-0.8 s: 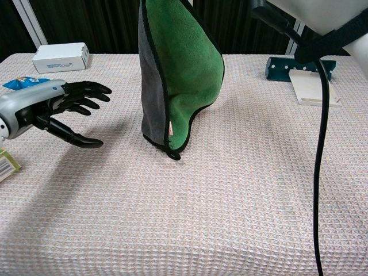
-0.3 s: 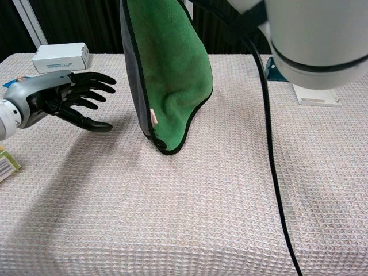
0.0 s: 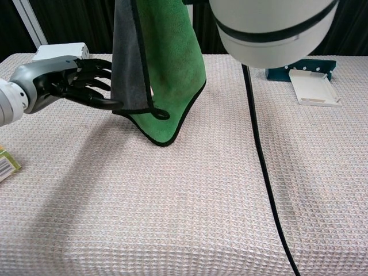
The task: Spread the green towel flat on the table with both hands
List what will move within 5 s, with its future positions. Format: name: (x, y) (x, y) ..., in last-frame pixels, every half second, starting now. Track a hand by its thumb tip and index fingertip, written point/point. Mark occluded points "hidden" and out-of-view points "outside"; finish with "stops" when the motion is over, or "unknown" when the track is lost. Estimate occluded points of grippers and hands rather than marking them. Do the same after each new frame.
green and grey towel: (157, 60) (177, 53) (168, 51) (157, 52) (139, 47) (124, 21) (139, 72) (150, 130) (153, 151) (158, 155) (158, 155)
left robot hand: (122, 105)/(122, 69) (151, 81)/(144, 66) (160, 93)/(145, 68) (136, 90)/(128, 78) (99, 60)/(92, 53) outside outside (79, 179)/(105, 144) (61, 193)/(97, 149) (54, 196)/(88, 160) (75, 219)/(114, 179)
right robot hand: outside outside outside outside outside outside outside (233, 86)/(228, 89) (258, 141)/(228, 121) (291, 140)/(242, 84) (309, 107)/(266, 34)

